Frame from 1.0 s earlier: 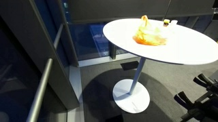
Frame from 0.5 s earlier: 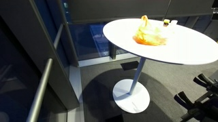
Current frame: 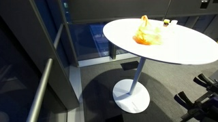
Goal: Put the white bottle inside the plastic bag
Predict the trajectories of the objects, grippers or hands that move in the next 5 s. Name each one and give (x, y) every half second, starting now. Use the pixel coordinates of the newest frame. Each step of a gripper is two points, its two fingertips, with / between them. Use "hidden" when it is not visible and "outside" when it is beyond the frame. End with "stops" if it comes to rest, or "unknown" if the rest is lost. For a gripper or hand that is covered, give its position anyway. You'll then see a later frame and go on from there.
white bottle with orange label: (158, 29) (158, 29) (158, 29) (158, 29) (158, 29) (158, 29) (158, 29) (158, 29) (158, 29) (158, 25) (159, 16)
gripper: (217, 4)/(205, 8) outside/(188, 0) (189, 2)/(176, 4) (182, 10)/(169, 9) (182, 9)/(169, 8) (177, 11)/(165, 9) (171, 17)/(160, 16) (166, 23)/(155, 22) (163, 26)/(155, 25) (161, 22)/(156, 21) (163, 11)/(158, 10)

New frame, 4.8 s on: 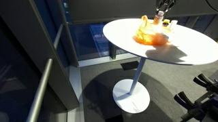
white bottle with orange label: (158, 19) (161, 11) (160, 15) (159, 19) (155, 22) (151, 24) (147, 26) hidden hidden hidden hidden
gripper: (162, 15)/(156, 14) (166, 6)/(160, 5) (167, 8)/(161, 7) (163, 14)/(157, 13) (158, 20)/(153, 20) (153, 22)/(147, 21) (149, 23)/(144, 23) (148, 25)/(143, 25) (154, 21)/(143, 20) (169, 16)/(157, 15) (187, 7)/(173, 7)

